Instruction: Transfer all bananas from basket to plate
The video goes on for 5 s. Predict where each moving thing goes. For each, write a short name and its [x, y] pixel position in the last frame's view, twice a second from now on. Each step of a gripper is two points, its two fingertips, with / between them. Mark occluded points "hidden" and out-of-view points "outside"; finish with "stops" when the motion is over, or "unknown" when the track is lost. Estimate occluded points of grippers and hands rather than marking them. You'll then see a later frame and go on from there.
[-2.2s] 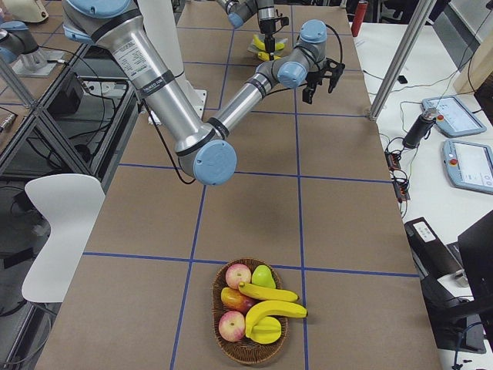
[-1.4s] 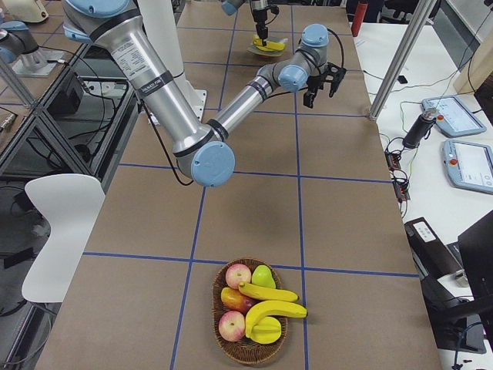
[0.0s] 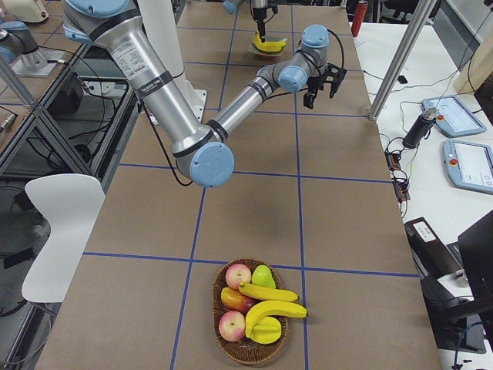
robot's left gripper: [261, 39]/[263, 43] [268, 34]/[270, 37] [282, 30]/[287, 32] [288, 33]/[293, 36] [291, 35]/[296, 38] [292, 37]/[297, 40] [292, 38]/[297, 42] stops
robot's right gripper: [320, 90]/[311, 108] [323, 98]/[315, 116] [327, 127]/[320, 147] [322, 182]/[320, 205] [317, 235]/[317, 262] [318, 275]/[314, 303] [317, 285]/[309, 311] [309, 290]/[301, 316] [303, 291]/[296, 316] [301, 295]/[293, 320] [304, 300]/[297, 325]

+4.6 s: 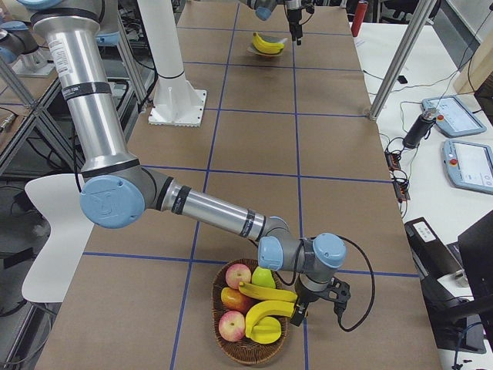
curved yellow banana: [272, 312] [272, 312] [272, 312] [272, 312] [272, 312] [272, 312] [272, 312] [272, 312] [274, 311] [275, 307] [289, 270]
robot's right gripper: [301, 296]/[294, 321] [304, 301]/[297, 326] [302, 305]/[296, 327] [300, 307]/[295, 328] [301, 305]/[297, 325] [301, 305]/[297, 324] [301, 304]/[297, 322] [301, 305]/[297, 320] [303, 307]/[301, 316] [305, 302]/[303, 311] [311, 296]/[309, 306]

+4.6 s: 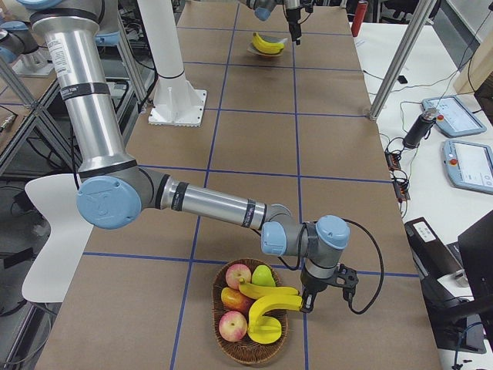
curved yellow banana: [275, 306] [294, 257] [313, 209] [325, 158] [309, 104] [298, 93] [288, 83] [286, 78] [285, 73] stops
robot's left gripper: [293, 41]/[298, 45] [293, 42]/[297, 45] [293, 43]/[297, 46] [293, 44]/[297, 47] [294, 50]/[299, 51] [293, 50]/[299, 50] [282, 60]/[286, 58] [275, 68]/[279, 65] stops
robot's right gripper: [305, 301]/[303, 310] [318, 287]/[317, 297] [352, 221]/[351, 229] [350, 155]/[348, 162] [331, 108]/[327, 112] [313, 91]/[309, 95] [309, 87]/[305, 91] [306, 79]/[302, 84] [304, 75]/[301, 80] [303, 75]/[300, 80] [300, 74]/[297, 79]

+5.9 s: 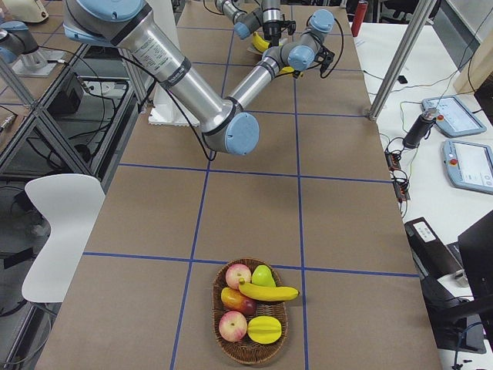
curved yellow banana: [279, 69] [278, 69] [278, 68] [277, 67] [277, 67] [277, 67] [274, 60] [269, 50] [265, 39] [260, 37] [256, 40]
robot's left gripper: [273, 68]/[275, 64] [273, 68]/[275, 64] [272, 70]/[274, 66] [271, 71]/[272, 70] [271, 71]/[272, 69] [271, 71]/[272, 70] [271, 70]/[272, 69] [265, 49]/[266, 49] [261, 36]/[261, 35] [257, 38]/[256, 37] [256, 39]/[255, 38]
robot's right gripper: [298, 71]/[295, 77] [298, 69]/[294, 75] [297, 68]/[294, 74] [297, 68]/[294, 74] [297, 64]/[292, 72] [299, 58]/[291, 74] [308, 67]/[300, 84] [311, 80]/[303, 98] stops

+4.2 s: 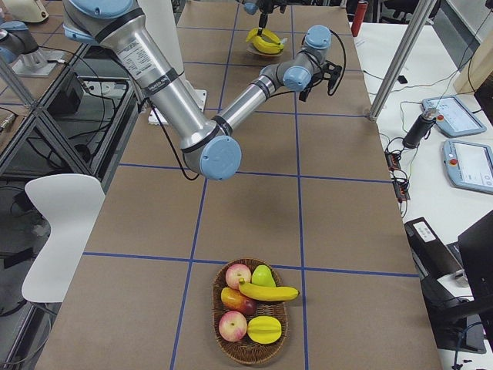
curved yellow banana: [263, 35] [259, 38] [254, 41] [251, 44] stops
robot's left gripper: [259, 37]/[258, 36] [256, 38]/[255, 37] [256, 39]/[256, 38] [257, 38]/[256, 36] [257, 38]/[257, 36] [266, 38]/[268, 36] [286, 39]/[289, 37] [296, 39]/[300, 37] [296, 41]/[300, 39] stops
robot's right gripper: [312, 83]/[304, 100] [311, 83]/[303, 100] [311, 84]/[304, 101] [312, 85]/[304, 102] [312, 84]/[304, 102] [315, 85]/[307, 103] [322, 105]/[314, 123] [322, 154]/[318, 175] [311, 215]/[308, 240] [306, 261]/[304, 288] [301, 277]/[299, 305]

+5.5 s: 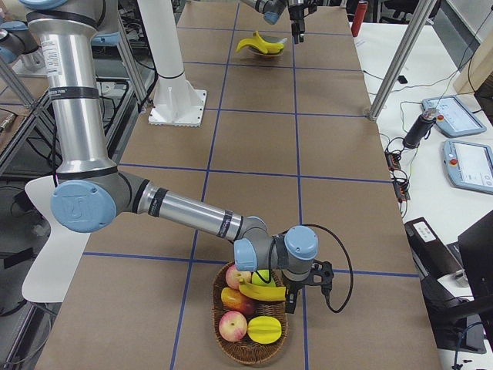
straighter yellow banana: [267, 292] [267, 292] [273, 289] [279, 286] [285, 282] [303, 228] [322, 163] [317, 122] [309, 101] [299, 88] [291, 77]
robot's left gripper: [296, 44]/[301, 43] [296, 45]/[301, 43] [296, 45]/[301, 44] [296, 45]/[301, 44] [296, 45]/[301, 44] [296, 47]/[299, 46] [296, 49]/[300, 47] [297, 56]/[302, 53] [292, 61]/[300, 55] [287, 67]/[296, 61] [283, 73]/[292, 66]
robot's right gripper: [291, 280]/[289, 307] [286, 280]/[284, 306] [287, 285]/[286, 301] [293, 285]/[293, 296] [304, 282]/[304, 294] [334, 232]/[334, 243] [340, 161]/[338, 169] [330, 118]/[326, 125] [318, 96]/[315, 102] [308, 83]/[304, 89] [304, 79]/[300, 85]

